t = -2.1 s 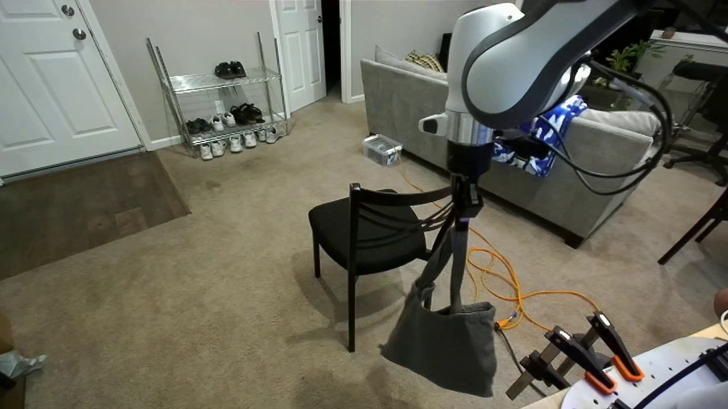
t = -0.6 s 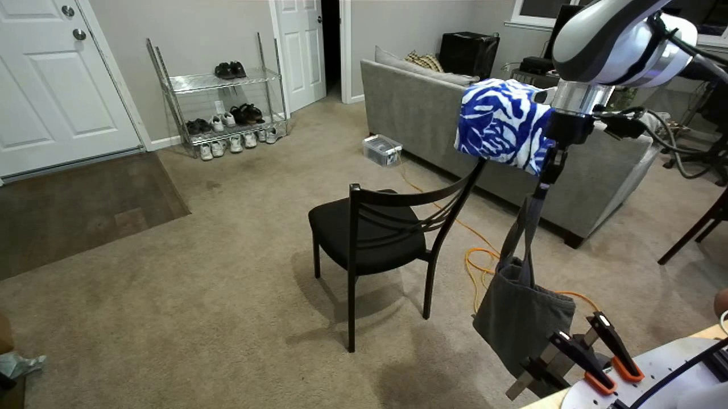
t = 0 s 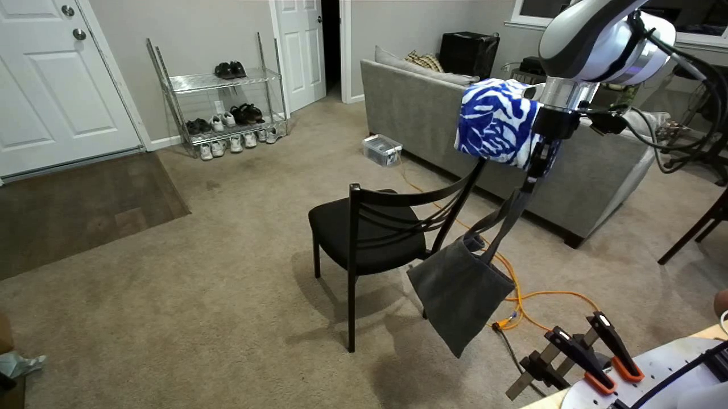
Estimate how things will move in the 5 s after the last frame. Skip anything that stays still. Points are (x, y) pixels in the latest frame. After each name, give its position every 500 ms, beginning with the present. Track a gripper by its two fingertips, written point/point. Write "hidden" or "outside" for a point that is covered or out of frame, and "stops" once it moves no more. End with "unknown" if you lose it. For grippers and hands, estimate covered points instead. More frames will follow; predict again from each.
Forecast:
gray tote bag: (466, 282) (499, 306) (523, 310) (543, 305) (556, 295) (554, 278) (545, 261) (515, 238) (512, 231) (522, 228) (490, 222)
gripper: (527, 191)/(527, 192) (527, 191)/(527, 192) (531, 192)/(530, 193) (565, 191)/(565, 192) (593, 183)/(593, 184) (609, 168)/(609, 169) (591, 152)/(591, 153) (566, 136)/(566, 136) (559, 120)/(559, 121) (545, 118)/(546, 119) (529, 121)/(529, 122)

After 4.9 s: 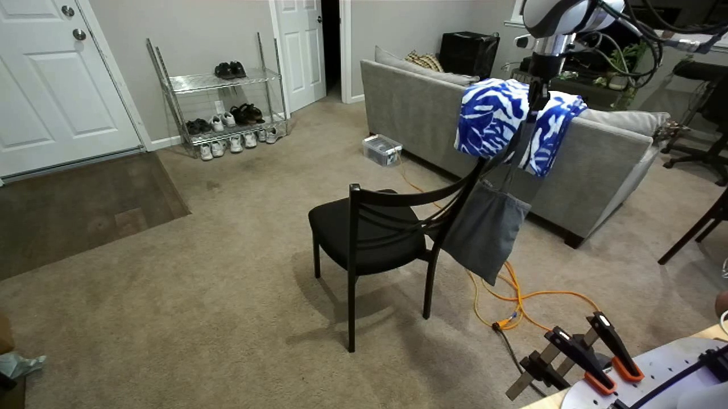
gray tote bag: (488, 220) (501, 229) (491, 224) (485, 219) (485, 214) (471, 208) (473, 210) (471, 201) stops
gripper: (531, 121)/(531, 122) (524, 122)/(524, 123) (524, 122)/(524, 123) (522, 122)/(522, 122) (511, 112)/(511, 113) (485, 109)/(486, 110) (496, 103)/(497, 104) (486, 101)/(488, 101) (481, 93)/(483, 94) (492, 95)/(493, 96) (491, 96)/(492, 97)

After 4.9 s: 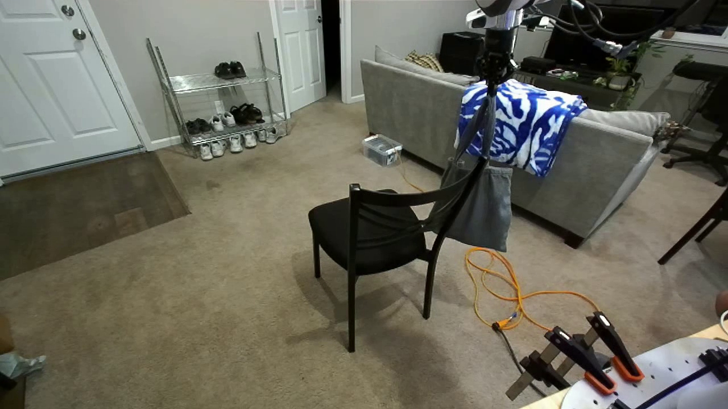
gray tote bag: (472, 198) (471, 209) (474, 209) (487, 215) (505, 226) (506, 221) (500, 208) (506, 208) (510, 204) (511, 204) (492, 202)
gripper: (491, 95)/(493, 96) (488, 110)/(490, 111) (487, 118)/(489, 118) (521, 109)/(523, 109) (528, 110)/(530, 110) (534, 108)/(536, 108) (538, 97)/(540, 98) (546, 95)/(548, 95) (552, 93)/(553, 93) (540, 93)/(542, 93) (520, 96)/(521, 97)

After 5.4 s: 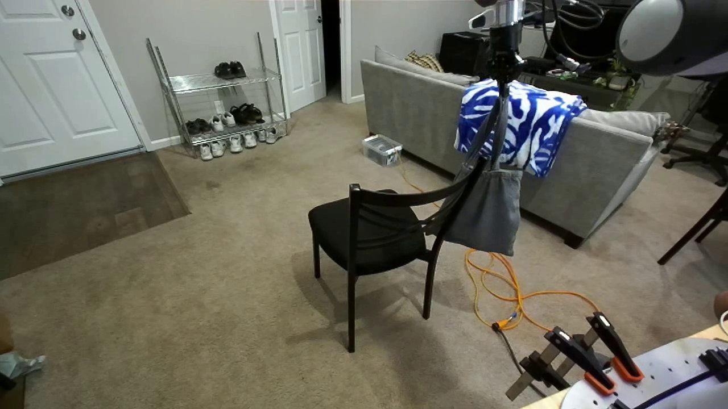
gray tote bag: (478, 200) (473, 201) (469, 201) (468, 201) (469, 199) (478, 200) (460, 195) (461, 196) (474, 200) stops
gripper: (503, 96)/(505, 96) (480, 95)/(481, 95) (486, 95)/(487, 95) (476, 96)/(477, 96) (486, 93)/(488, 93) (504, 91)/(506, 91) (468, 91)/(470, 91) (471, 93)/(473, 93) (502, 93)/(504, 93) stops

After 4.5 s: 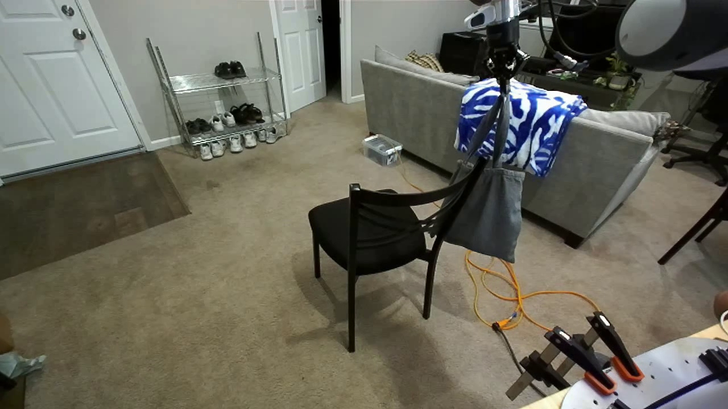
gray tote bag: (481, 202) (475, 202) (466, 200) (464, 200) (475, 200) (475, 207) (472, 214) (471, 215) (470, 217) (466, 227) (455, 243)
gripper: (505, 93)/(507, 93) (499, 96)/(501, 96) (478, 98)/(480, 98) (478, 100)/(480, 100) (506, 93)/(508, 93) (499, 104)/(501, 104) (475, 119)/(478, 119) (478, 124)/(480, 124) (477, 125)/(480, 125) (477, 125)/(480, 125) (468, 128)/(487, 126)

